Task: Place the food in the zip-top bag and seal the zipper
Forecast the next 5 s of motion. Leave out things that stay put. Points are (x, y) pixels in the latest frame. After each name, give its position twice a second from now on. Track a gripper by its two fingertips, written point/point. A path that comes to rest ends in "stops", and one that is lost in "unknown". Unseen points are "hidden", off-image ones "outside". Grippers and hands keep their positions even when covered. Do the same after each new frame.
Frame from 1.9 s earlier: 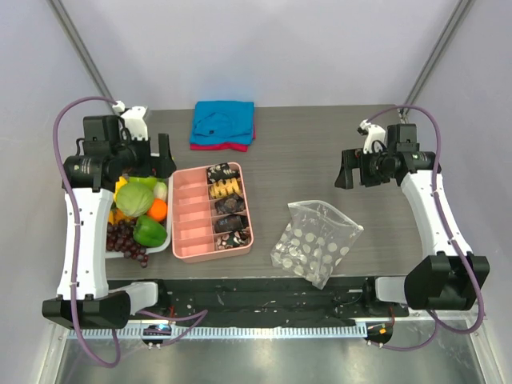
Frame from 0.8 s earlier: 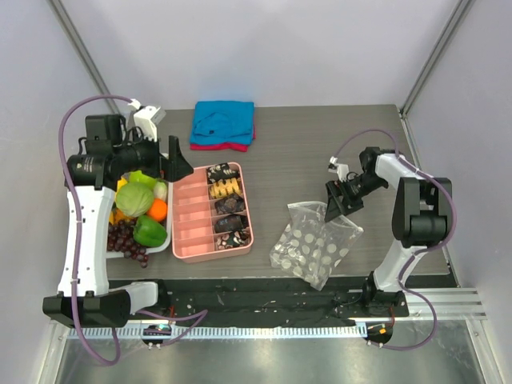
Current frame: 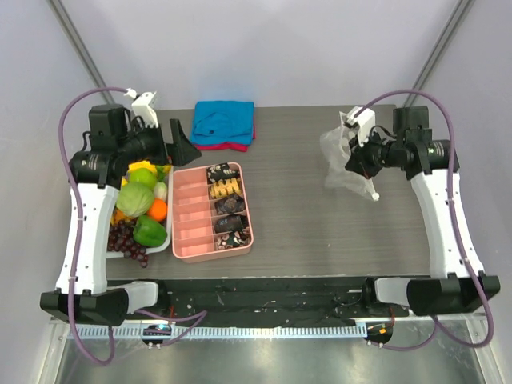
clear polka-dot zip-top bag: (347, 160) (316, 207) (312, 215) (306, 219) (292, 208) (286, 189) (290, 175) (297, 181) (302, 189) (302, 193) (299, 193)
robot's left gripper: (177, 150)/(201, 152) (217, 154)/(239, 163) (267, 169)/(283, 185) (290, 187)/(302, 209) (297, 200)/(297, 200) (278, 166)/(278, 167) (284, 163)/(284, 163) (260, 166)/(261, 166) (264, 183)/(267, 183) (230, 161)/(257, 172) (132, 166)/(167, 178)
robot's right gripper: (347, 167)/(347, 166) (341, 199)/(341, 199) (327, 206)/(327, 206) (315, 210)/(315, 210) (317, 218)/(311, 202) (316, 180)/(336, 159) (302, 165)/(314, 167) (332, 172)/(332, 172) (327, 182)/(327, 182) (321, 181)/(321, 181) (315, 182)/(316, 182)

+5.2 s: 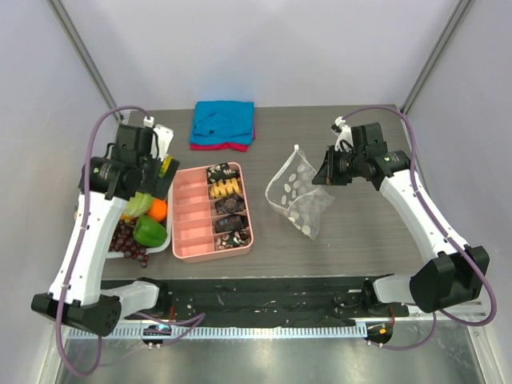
clear polka-dot zip-top bag: (299, 193) (298, 194) (298, 194) (298, 194) (297, 194) (282, 190) (268, 195) (276, 198) (295, 207) (282, 208) (262, 205)
pale green cabbage: (134, 199) (134, 199) (134, 199) (135, 198) (139, 173) (210, 149) (265, 168) (273, 194) (261, 189) (255, 184) (248, 181)
robot's left gripper: (127, 175)/(160, 188) (120, 184)/(150, 197) (123, 189)/(151, 203) (130, 191)/(144, 198) (131, 163)/(143, 168) (205, 143)/(214, 147) (264, 166)/(270, 169) (264, 188)/(269, 188) (249, 186)/(256, 184) (239, 167)/(244, 166) (236, 173)/(241, 171)
robot's right gripper: (315, 182)/(315, 182) (313, 183)/(313, 183) (311, 184)/(311, 184) (311, 184)/(311, 184) (310, 184)/(310, 184) (291, 175)/(291, 175) (280, 180)/(280, 180) (283, 188)/(283, 188) (285, 192)/(285, 192) (269, 182)/(269, 182) (261, 187)/(261, 187)

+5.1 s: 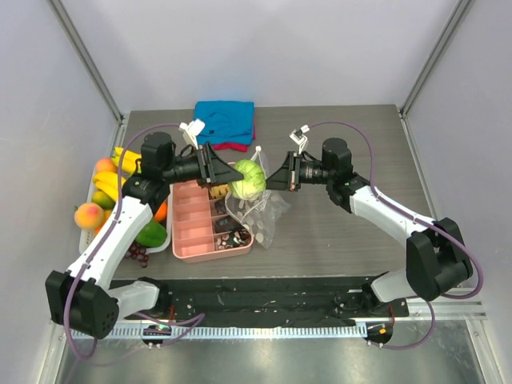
clear polka-dot zip-top bag: (257, 204) (268, 205) (266, 202) (263, 201) (260, 200) (258, 196) (264, 194) stops
pale green cabbage: (246, 180) (239, 194) (247, 201) (261, 206) (269, 210) (265, 206) stops
robot's left gripper: (238, 178)/(242, 176) (227, 194)/(234, 190) (225, 186)/(247, 190) (207, 177)/(230, 182) (213, 189)/(230, 188) (226, 183)/(226, 183) (200, 187)/(221, 199) (153, 194)/(162, 225) (150, 214)/(153, 244) (148, 213)/(149, 237) (182, 158)/(195, 180)
robot's right gripper: (261, 186)/(261, 186) (262, 189)/(262, 189) (260, 183)/(260, 183) (260, 179)/(260, 179) (260, 176)/(260, 176) (272, 179)/(272, 179) (287, 187)/(287, 187) (286, 187)/(286, 186) (285, 188)/(285, 188) (285, 187)/(285, 187) (276, 183)/(276, 183)

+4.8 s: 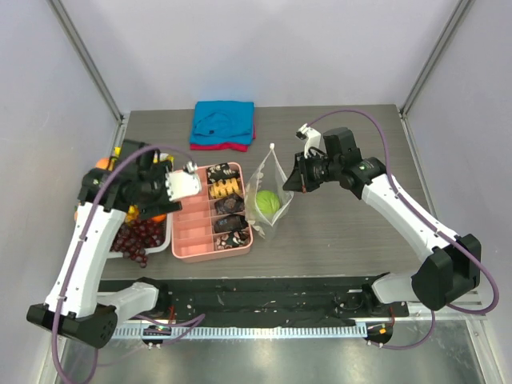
clear polka-dot zip-top bag: (268, 194) (260, 193) (257, 192) (256, 191) (260, 187) (262, 186) stops
green bell pepper: hidden (250, 164) (248, 169) (253, 183) (256, 190) stops
robot's left gripper: (152, 183)/(158, 208) (215, 159)/(229, 171) (250, 166)/(264, 169) (233, 172)/(256, 174) (193, 142)/(220, 151) (126, 179)/(154, 194) (68, 201)/(97, 223) (77, 206)/(93, 232) (79, 206)/(91, 233) (84, 210)/(93, 230) (80, 163)/(96, 186)
robot's right gripper: (285, 187)/(285, 187) (262, 177)/(262, 177) (263, 176)/(263, 176) (268, 174)/(268, 174) (274, 169)/(274, 169) stops

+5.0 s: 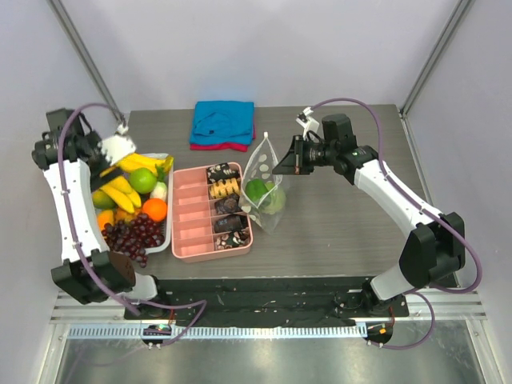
clear polka-dot zip-top bag: (264, 186) (265, 186) (267, 187) (276, 188) (278, 185) (278, 184) (278, 184) (278, 184) (279, 186) (279, 191) (277, 197)
pale green cabbage: (270, 199) (271, 199) (274, 200) (288, 199) (289, 199) (289, 198) (289, 198) (289, 198) (289, 199) (289, 201) (289, 204)
green bell pepper: (258, 191) (259, 191) (263, 192) (271, 196) (272, 195) (271, 194) (271, 194) (271, 194) (272, 196) (274, 200) (276, 207)
orange-pink peach: hidden (255, 159) (268, 166) (284, 173) (288, 173) (288, 172) (288, 172) (288, 172) (287, 173) (285, 176) (280, 180)
green apple: (142, 181) hidden (142, 181) hidden (142, 181) hidden hidden hidden (223, 151) (266, 179) (263, 198)
robot's left gripper: (80, 163)/(96, 186) (212, 137)/(226, 157) (257, 161)/(272, 174) (249, 144)/(270, 160) (139, 151)/(167, 161) (131, 172)/(151, 189) (135, 172)/(149, 192) (137, 174)/(149, 192) (198, 136)/(210, 161) (270, 173)/(274, 198) (257, 161)/(271, 185)
robot's right gripper: (274, 172)/(274, 172) (279, 175)/(279, 175) (281, 170)/(281, 170) (283, 163)/(284, 164) (286, 163)/(286, 163) (286, 167)/(286, 167) (286, 168)/(286, 168) (286, 168)/(287, 168) (289, 174)/(289, 174) (290, 178)/(290, 178) (292, 182)/(292, 182)

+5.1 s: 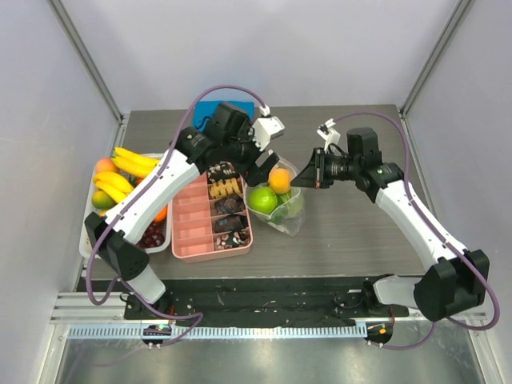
clear polka-dot zip-top bag: (277, 198) (272, 204) (265, 212) (269, 217) (277, 217) (280, 224) stops
pale green cabbage: (289, 205) (285, 211) (280, 221) (282, 222) (283, 219) (287, 223) (292, 226) (294, 228) (298, 232) stops
green bell pepper: (277, 208) (271, 214) (264, 224) (269, 229) (272, 228) (277, 230) stops
orange-pink peach: (280, 181) (280, 188) (282, 200) (288, 200) (292, 212) (299, 221) (301, 226) (299, 227) (293, 229) stops
green apple: (262, 200) (258, 205) (252, 210) (256, 222) (262, 226) (265, 231) (265, 229) (263, 228) (262, 224) stops
robot's left gripper: (253, 158)/(269, 180) (254, 180)/(265, 188) (277, 180)/(277, 180) (282, 192)/(283, 192) (292, 187)/(292, 187) (299, 201)/(299, 202) (306, 206)/(305, 206) (301, 198)/(298, 208) (305, 174)/(305, 193) (317, 188)/(317, 199) (316, 198)/(316, 200)
robot's right gripper: (292, 183)/(292, 183) (291, 182)/(291, 182) (272, 190)/(273, 189) (284, 200)/(295, 190) (321, 186)/(332, 171) (316, 205)/(321, 185) (307, 207)/(309, 191) (308, 203)/(308, 203) stops

